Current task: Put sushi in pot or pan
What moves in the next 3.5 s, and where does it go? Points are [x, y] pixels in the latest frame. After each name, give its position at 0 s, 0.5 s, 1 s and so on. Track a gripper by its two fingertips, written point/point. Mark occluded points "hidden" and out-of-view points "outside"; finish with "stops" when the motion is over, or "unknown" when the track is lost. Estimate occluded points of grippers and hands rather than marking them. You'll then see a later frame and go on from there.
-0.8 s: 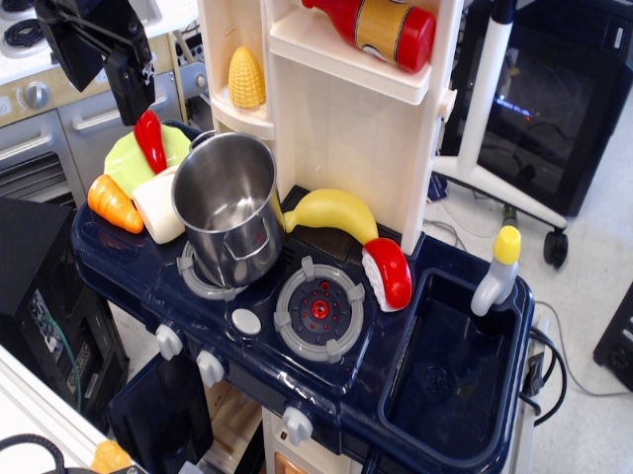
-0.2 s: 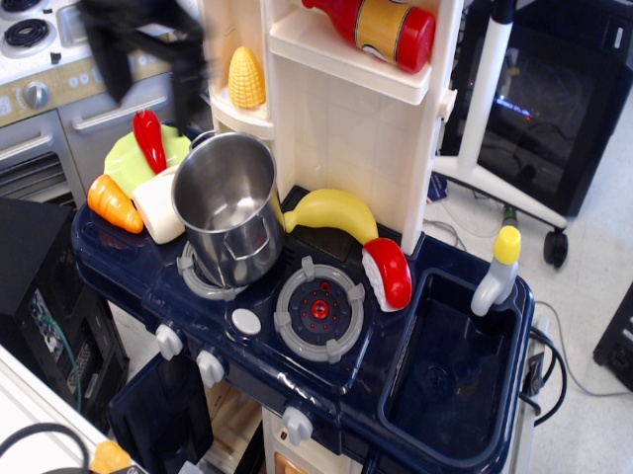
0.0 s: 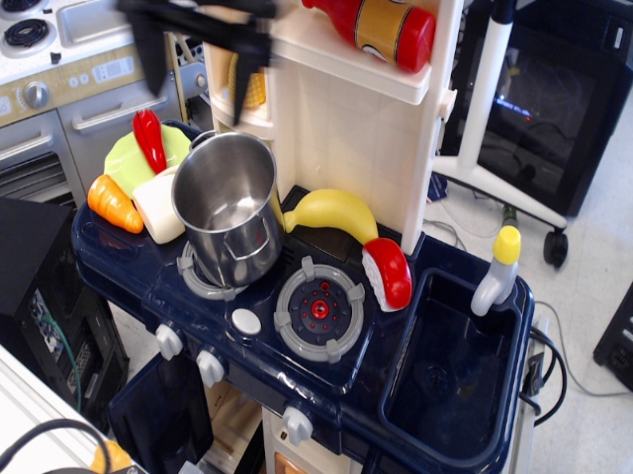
red and white toy sushi: [387, 275] [387, 275] [387, 274] [388, 271] [368, 250] [320, 208] [272, 165] [233, 130]
black robot gripper: [156, 96]/[236, 123] [327, 197]/[399, 216] [414, 262]/[479, 275] [377, 267]/[437, 278] [339, 238]/[396, 250] [292, 201]/[346, 215] [246, 164]/[295, 179] [209, 134]/[255, 150]

